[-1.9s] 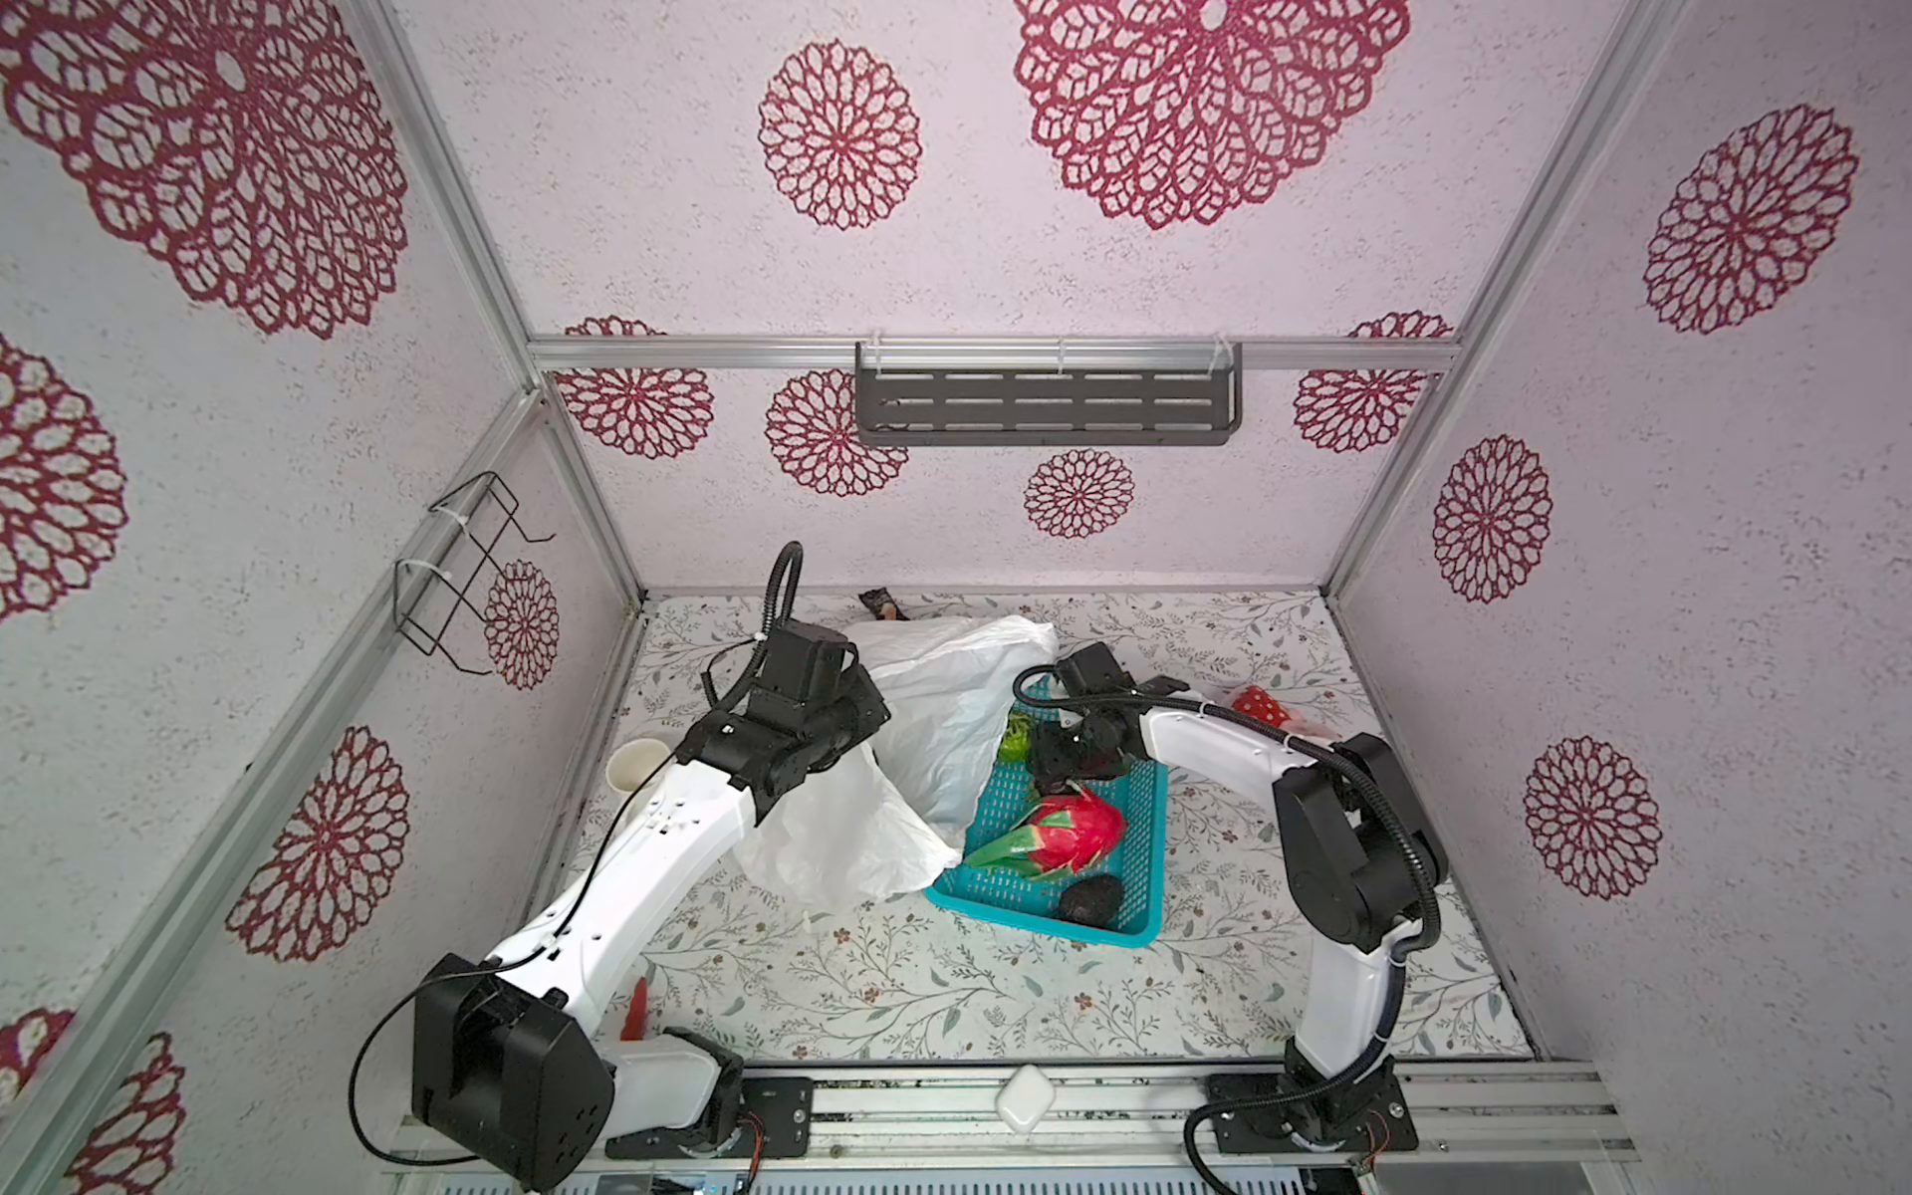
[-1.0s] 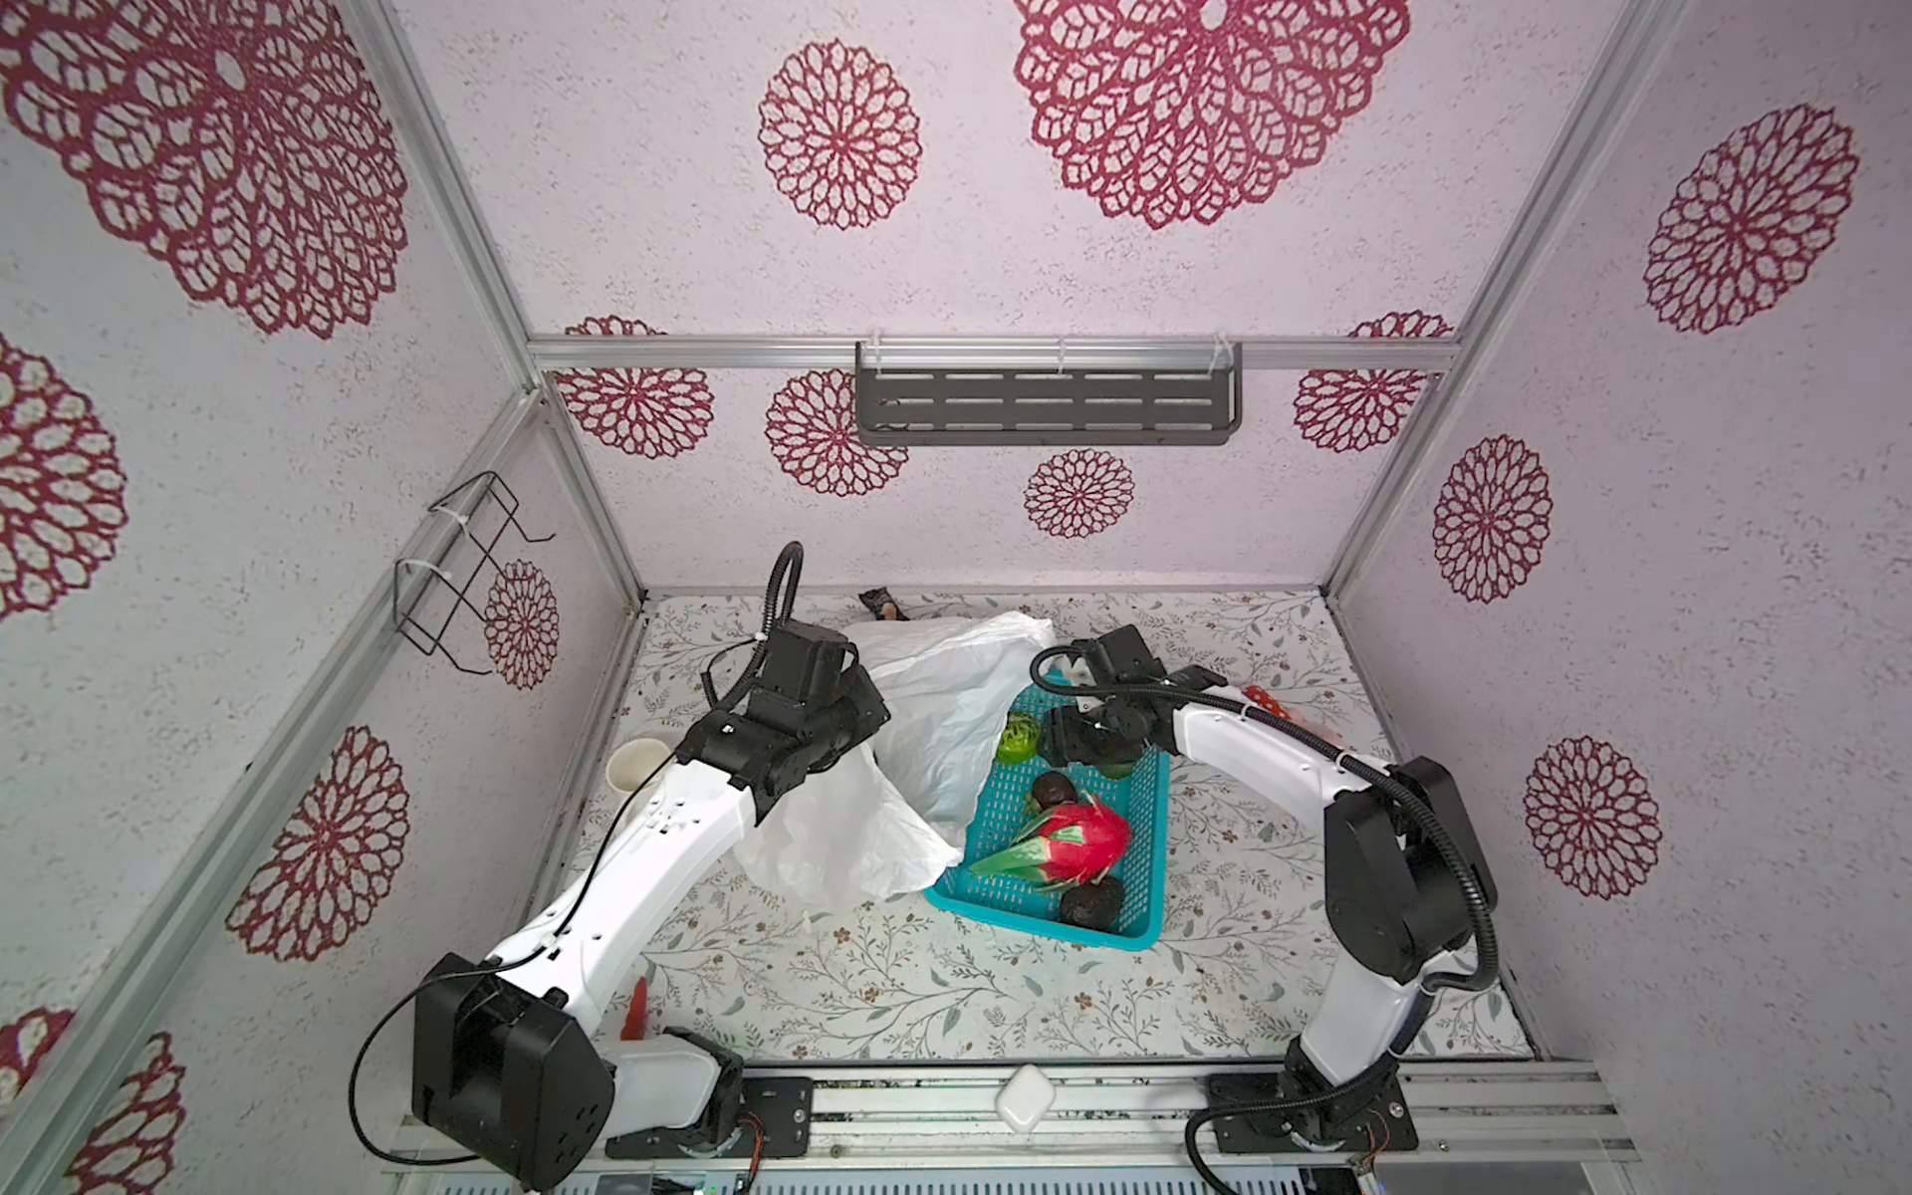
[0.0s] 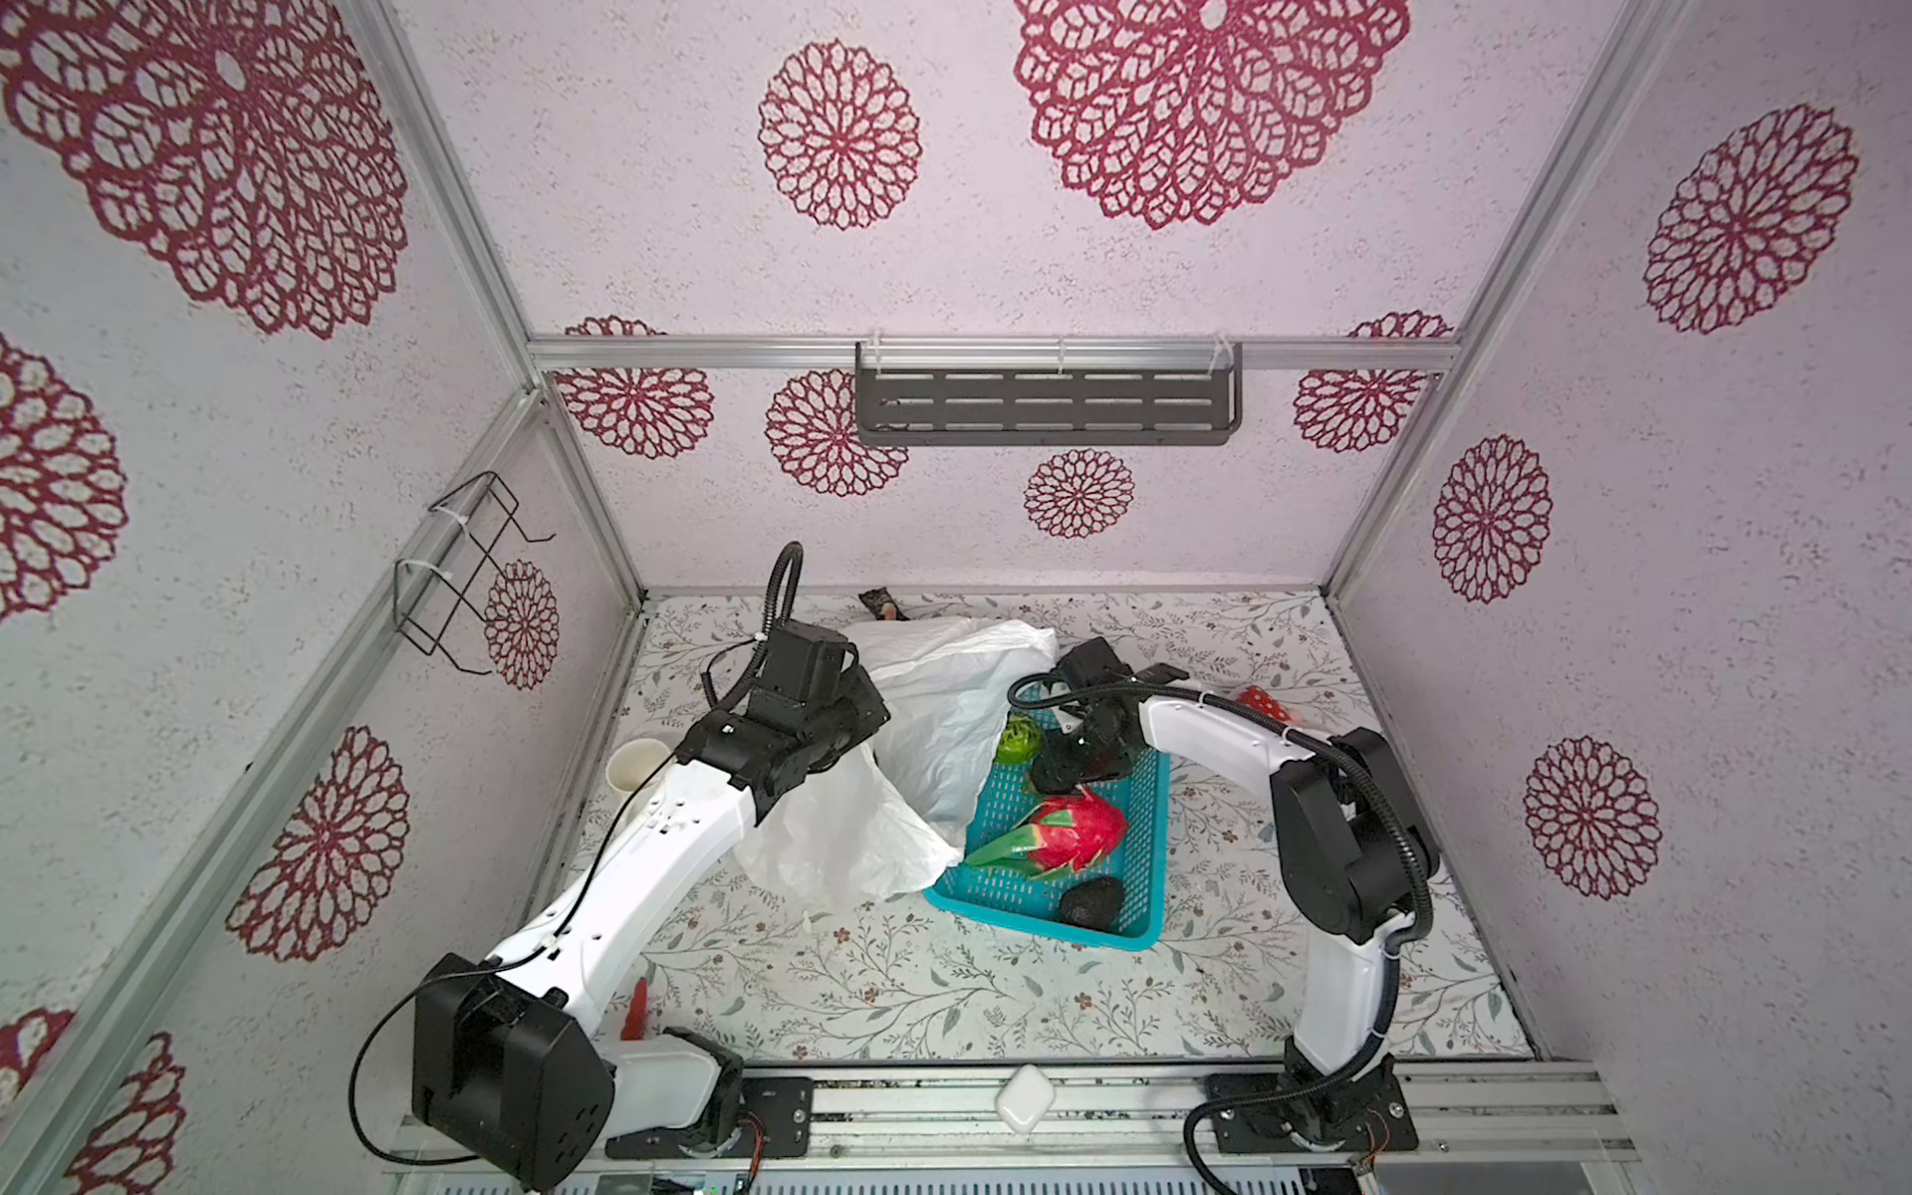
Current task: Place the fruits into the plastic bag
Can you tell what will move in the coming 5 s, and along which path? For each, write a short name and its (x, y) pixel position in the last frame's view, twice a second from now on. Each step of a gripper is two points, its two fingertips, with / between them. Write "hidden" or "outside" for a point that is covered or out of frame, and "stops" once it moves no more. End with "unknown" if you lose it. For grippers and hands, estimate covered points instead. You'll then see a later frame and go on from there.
dark brown round fruit: (1052, 777) (1049, 734) (966, 746) hidden hidden hidden hidden hidden hidden hidden hidden
mottled yellow-green fruit: (1016, 738) (1016, 738) hidden hidden (1016, 738) (1016, 738) (1014, 740) (1017, 733) (1027, 740) (953, 725) (904, 762)
robot's right gripper: (1043, 779)/(1070, 774) (1058, 725)/(1084, 722) (952, 750)/(973, 740) (910, 788)/(945, 765) (998, 716)/(1043, 696) (1074, 718)/(1121, 727) (1008, 730)/(1054, 740) (995, 738)/(1046, 745) (1011, 749)/(1054, 753) (968, 737)/(1003, 724) (882, 812)/(916, 784)

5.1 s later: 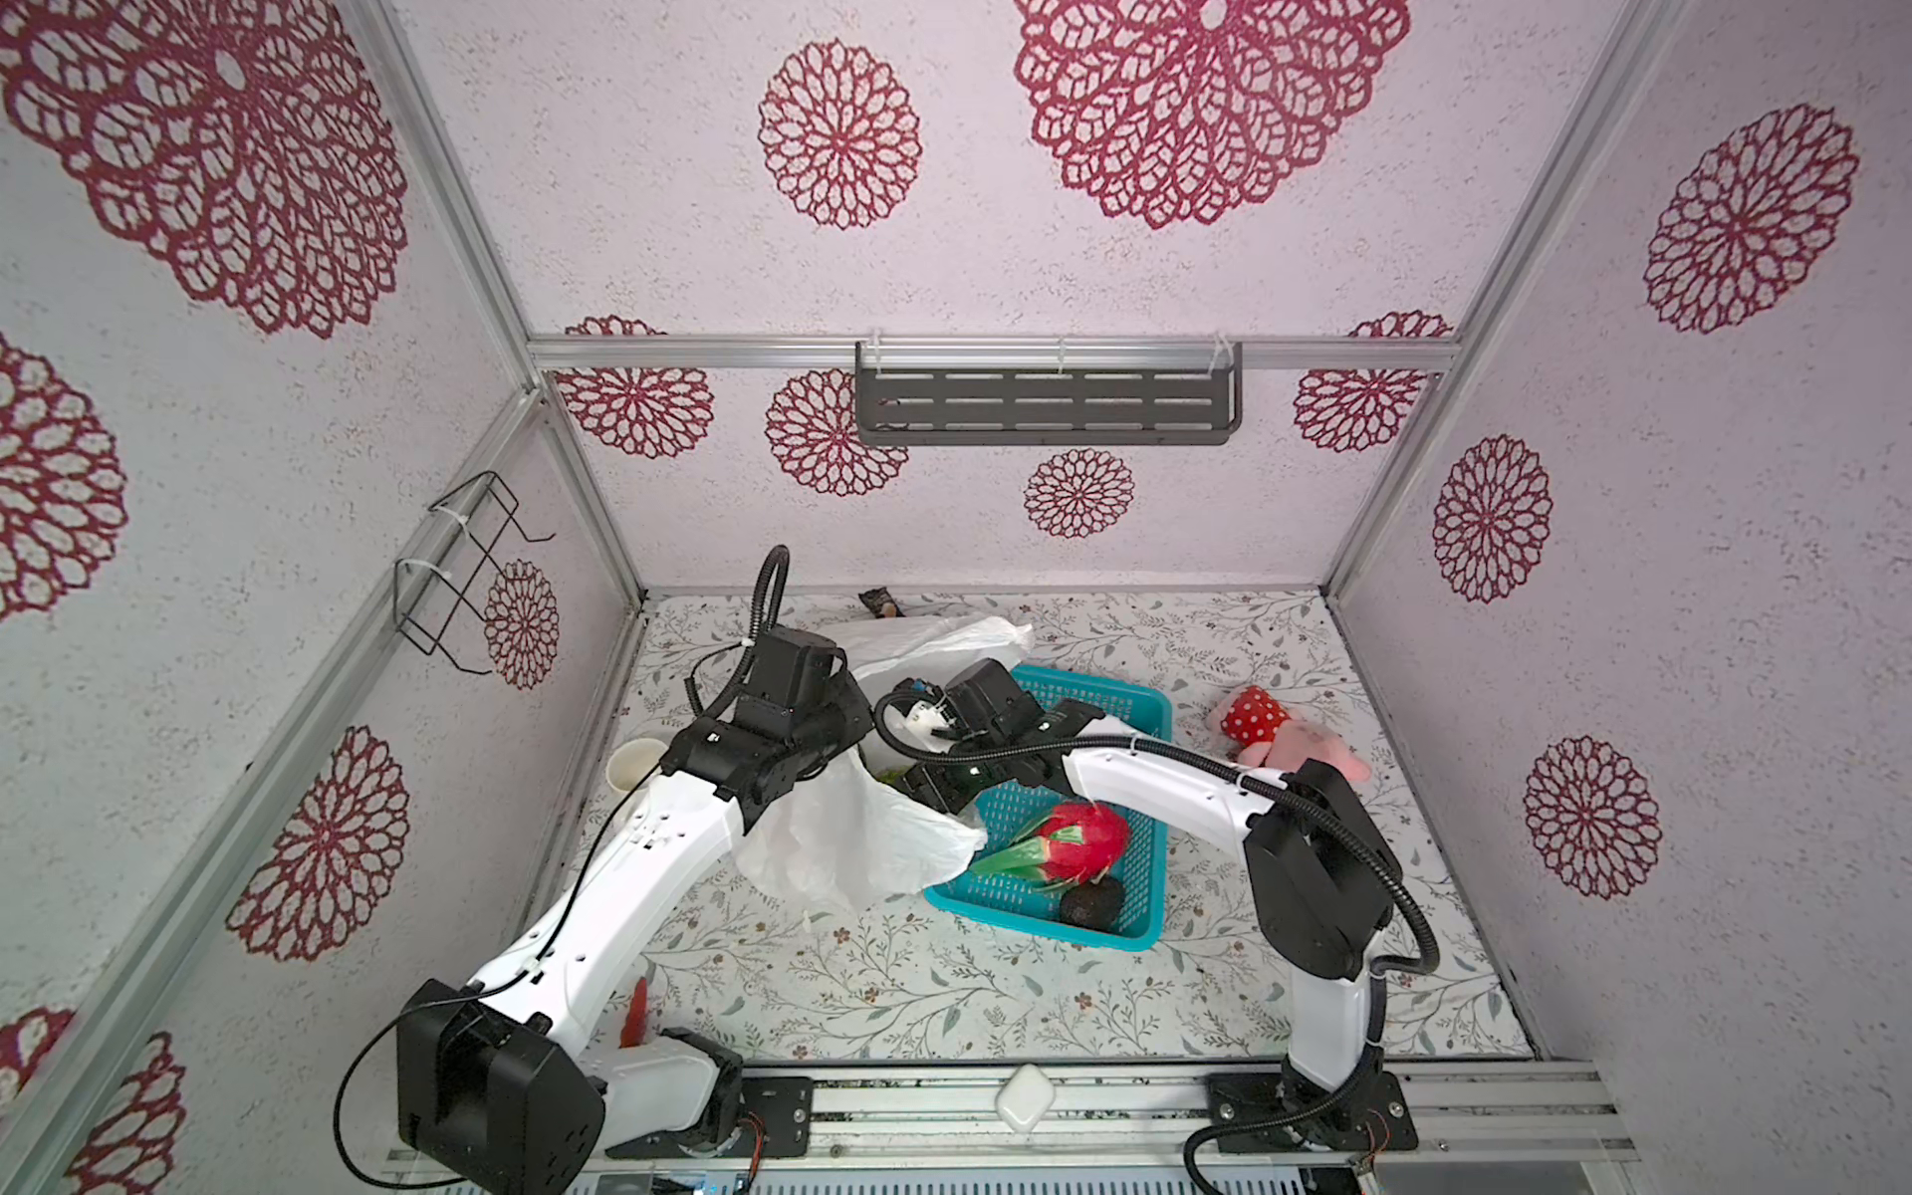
round green fruit: hidden hidden (1114, 756) (1112, 759) (1107, 763) (1100, 754) (1038, 729) (911, 741) hidden hidden hidden
robot's right gripper: (883, 811)/(923, 778) (929, 772)/(978, 734) (1072, 683)/(1140, 683) (1069, 741)/(1134, 736) (1065, 755)/(1121, 752) (1071, 763)/(1103, 762) (1033, 729)/(1062, 724) (890, 777)/(913, 758) (893, 812)/(933, 775) (997, 732)/(1050, 705) (1040, 840)/(1096, 809)

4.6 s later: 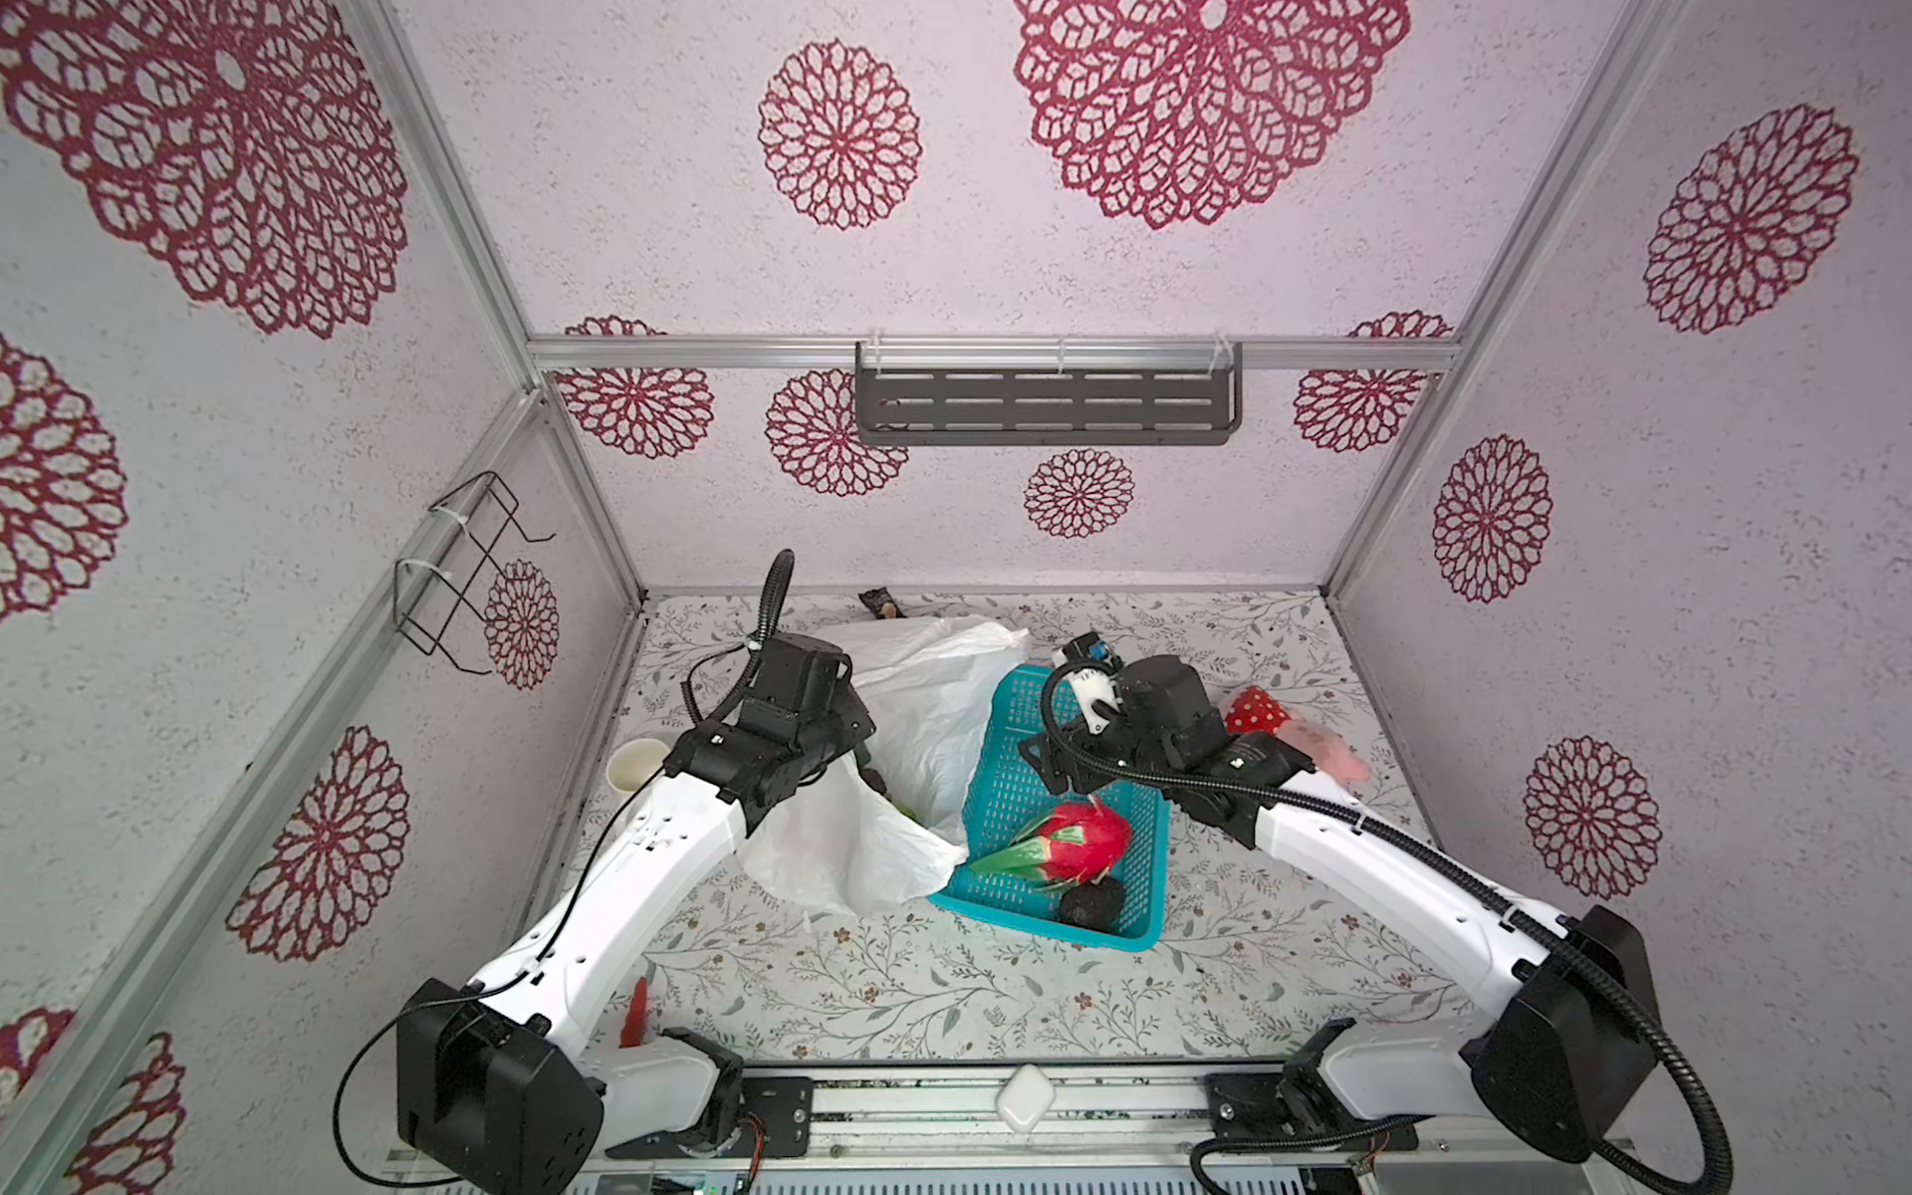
red dragon fruit: (1064, 842) (1060, 818) (1059, 802) (1062, 801) (1063, 801) (1058, 799) (1050, 795) (1045, 796) (1036, 766) (985, 740) (936, 733)
dark avocado: (1090, 902) (1090, 902) (1087, 900) (1081, 896) (1081, 896) (1073, 895) (1049, 893) stops
robot's right gripper: (1020, 749)/(1075, 725) (1043, 841)/(1100, 808) (1032, 767)/(1093, 750) (1037, 758)/(1103, 731) (1050, 802)/(1107, 763) (1046, 811)/(1102, 772) (1027, 806)/(1081, 775) (1027, 803)/(1082, 778) (1039, 773)/(1096, 748) (958, 738)/(1009, 708) (907, 732)/(957, 702)

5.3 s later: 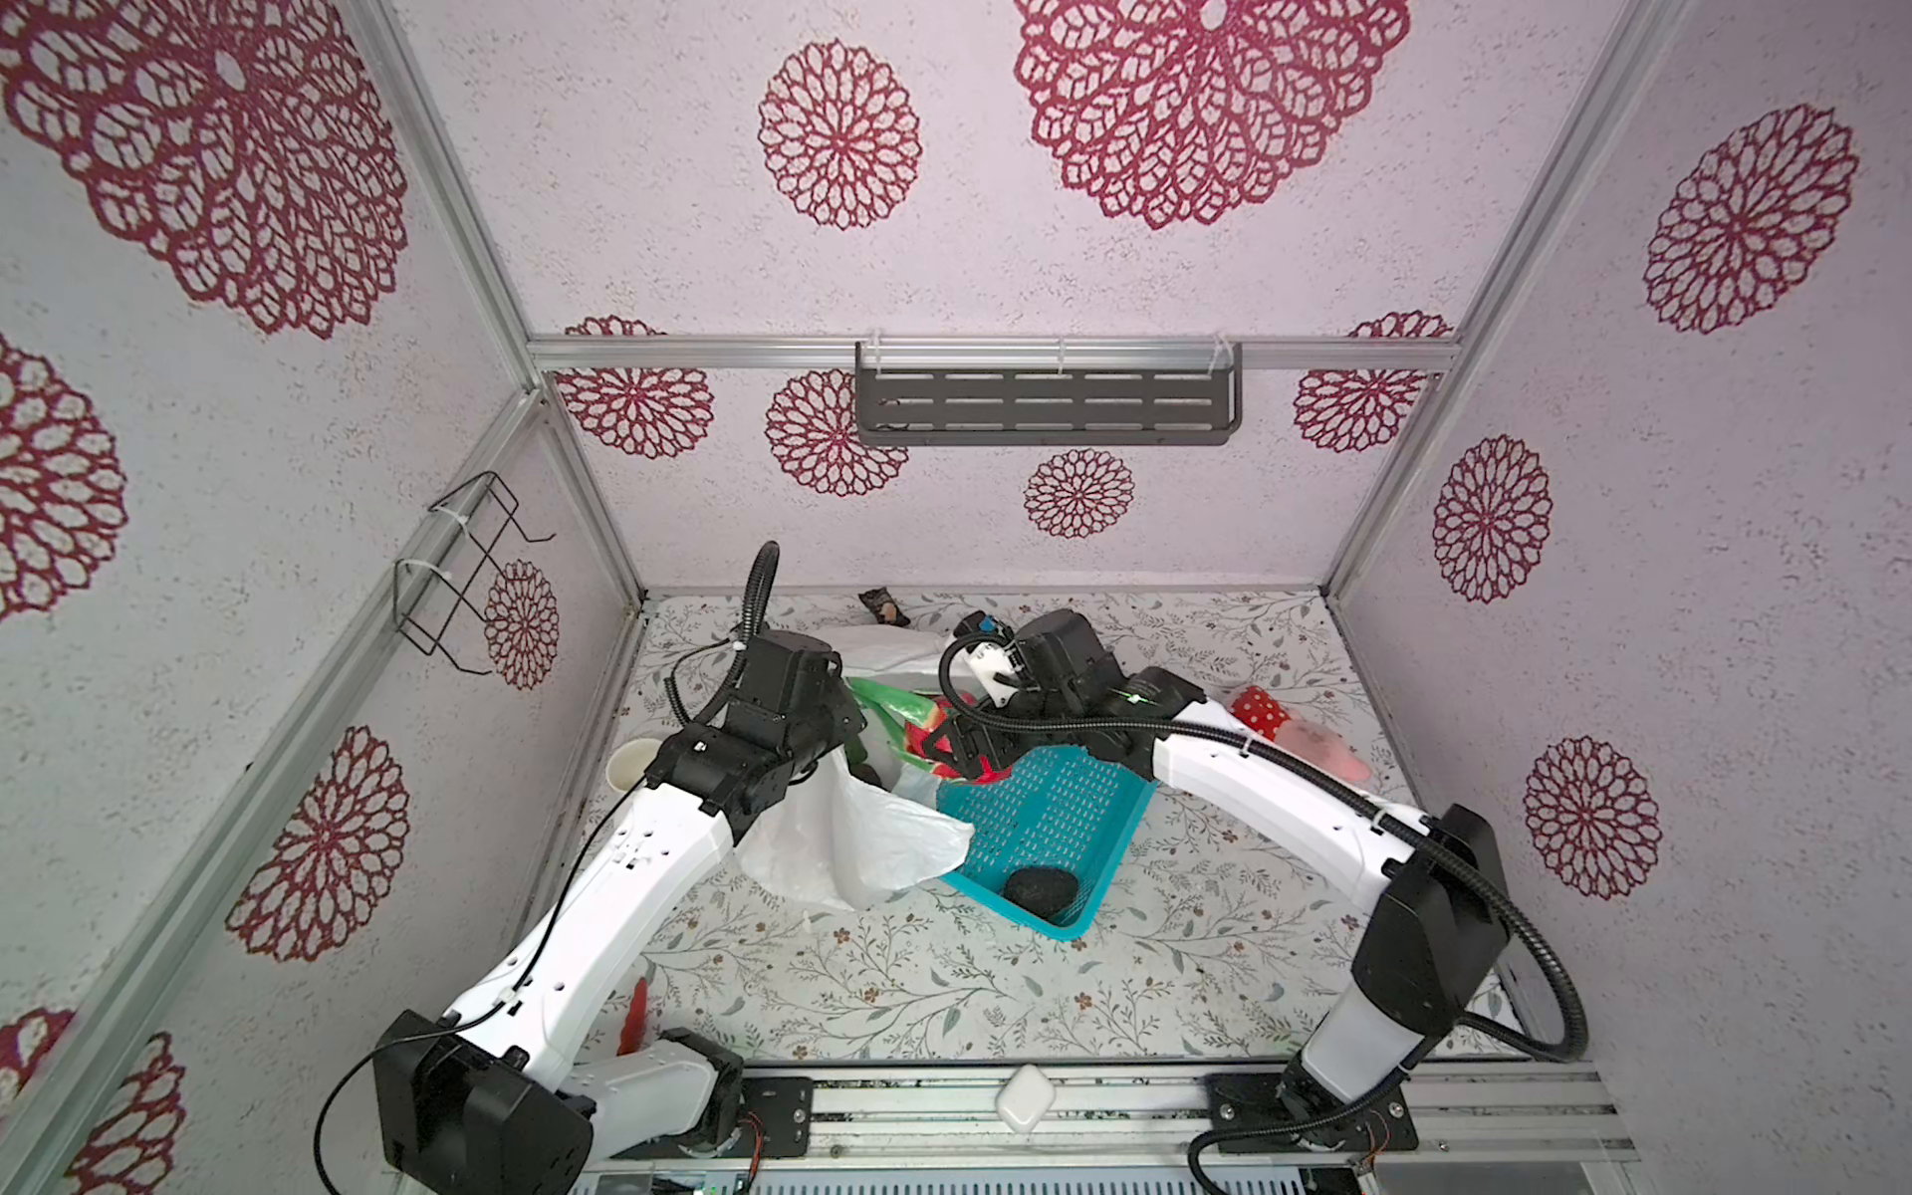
red dragon fruit: (941, 738) (948, 743) (935, 727) (914, 707) (899, 711) (869, 708) (869, 729) (929, 722) (924, 725) (911, 744) (887, 721)
robot's left gripper: (837, 705)/(839, 704) (839, 707)/(841, 706) (838, 710)/(840, 709) (838, 715)/(839, 714) (810, 726)/(812, 725) (793, 755)/(795, 754) (783, 751)/(785, 750) (776, 745)/(778, 744) (791, 737)/(793, 736) stops
robot's right gripper: (929, 744)/(979, 711) (943, 763)/(992, 728) (917, 731)/(970, 700) (892, 708)/(947, 688) (876, 696)/(930, 691) (847, 691)/(891, 692) (851, 713)/(893, 718) (916, 702)/(969, 707) (892, 721)/(940, 715) (893, 745)/(940, 732) (862, 718)/(910, 703)

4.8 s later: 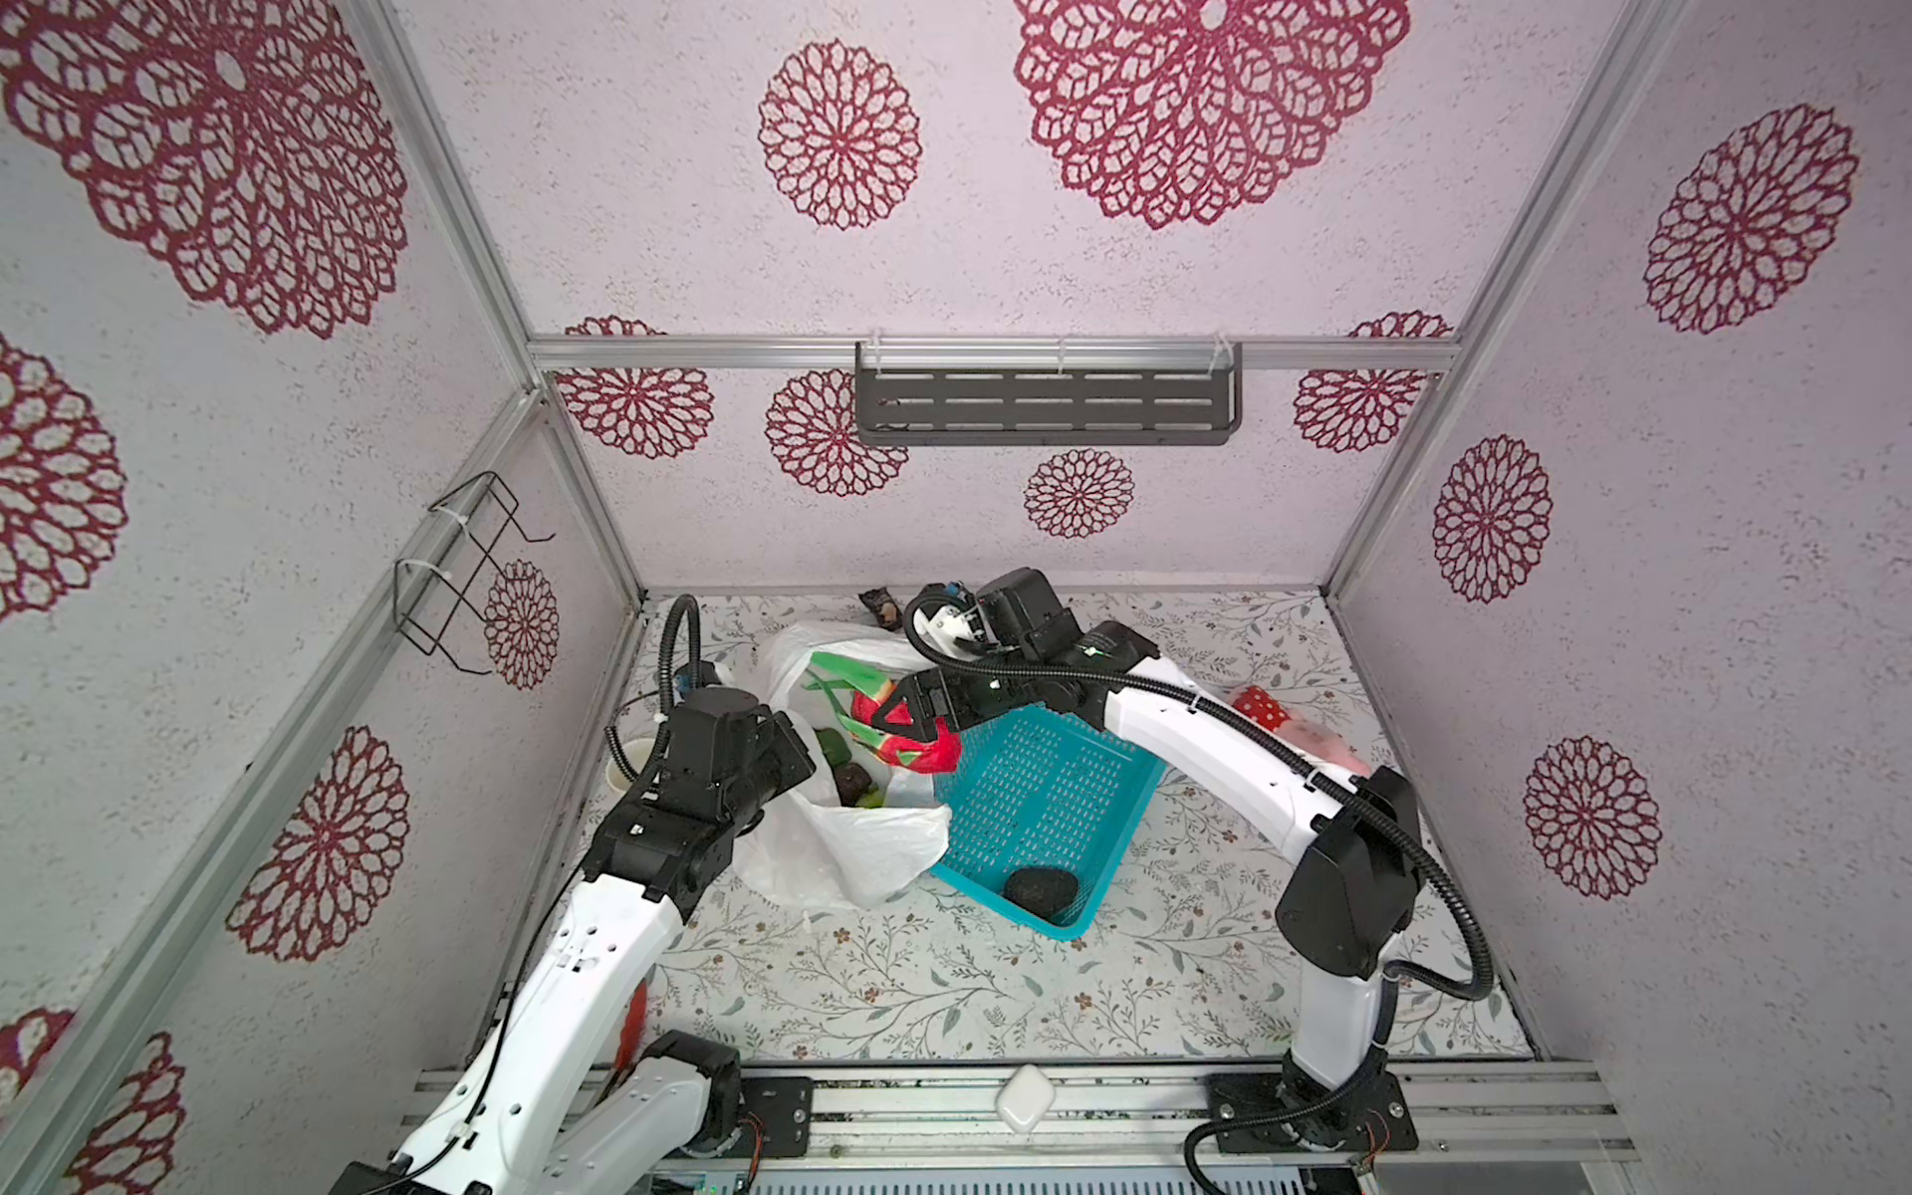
red dragon fruit: (893, 720) (878, 722) (860, 736) (841, 760) (831, 782) (826, 800) (828, 809) stops
robot's left gripper: (791, 736)/(792, 735) (801, 737)/(802, 735) (803, 732)/(804, 731) (773, 727)/(775, 726) (766, 733)/(768, 732) (751, 748)/(752, 747) (747, 749)/(749, 748) (757, 738)/(759, 737) stops
robot's right gripper: (876, 722)/(924, 706) (856, 729)/(904, 715) (835, 722)/(877, 711) (824, 753)/(863, 737) (805, 792)/(847, 758) (815, 800)/(860, 759) (881, 743)/(933, 697) (994, 837)/(1046, 806) (1011, 898)/(1055, 866) (1018, 903)/(1064, 866) (1022, 910)/(1058, 880)

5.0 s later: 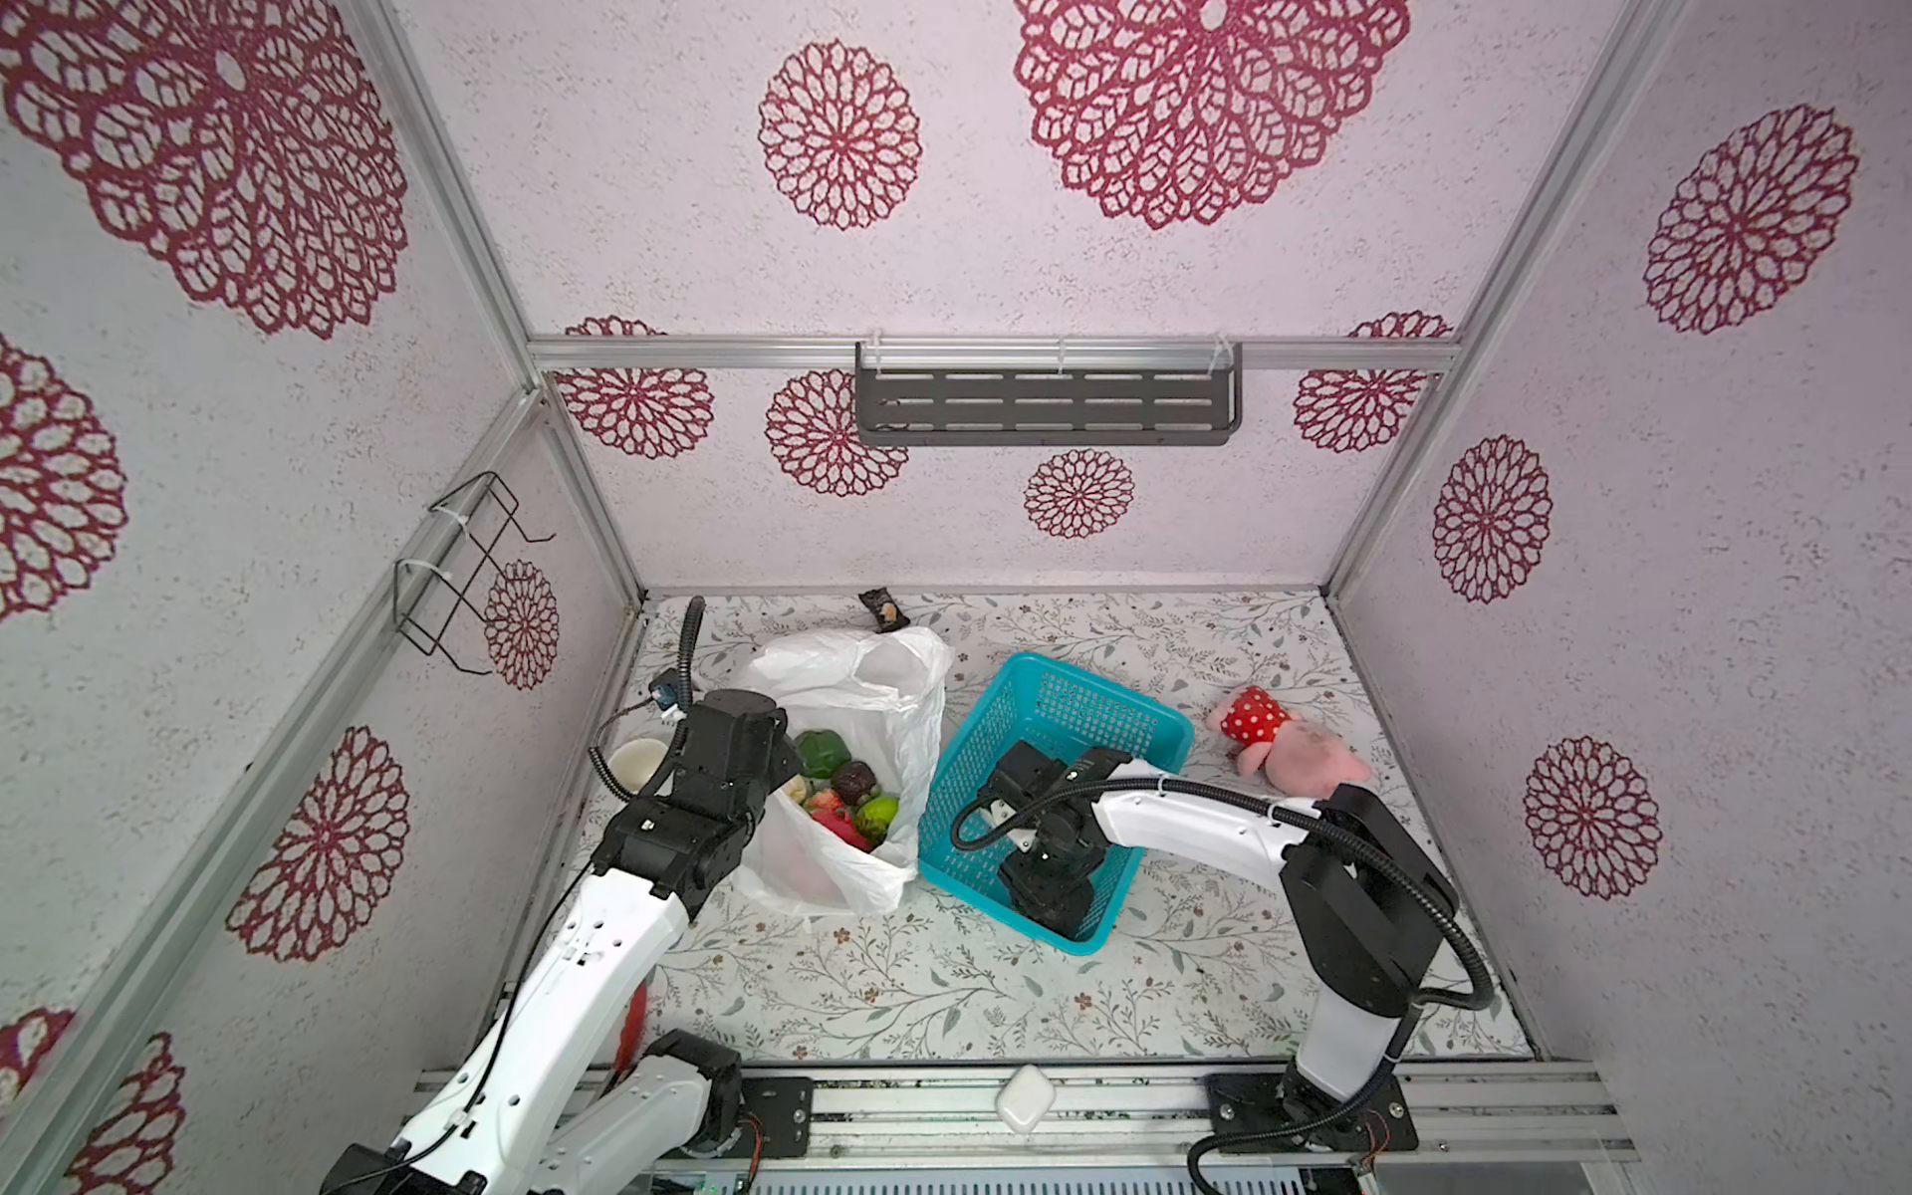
dark avocado: (1058, 905) (1066, 912) (1072, 917) (1071, 917) (1073, 922) (1087, 932) (1087, 932) (1086, 923) (1084, 908) stops
robot's right gripper: (1022, 910)/(1058, 880) (1032, 904)/(1049, 889) (1014, 844)/(1062, 814) (1046, 917)/(1094, 882) (1034, 915)/(1063, 894) (1031, 930)/(1076, 896) (1054, 941)/(1105, 903) (1059, 945)/(1100, 914) (1052, 854)/(1089, 835) (1047, 876)/(1110, 846) (1054, 934)/(1116, 893)

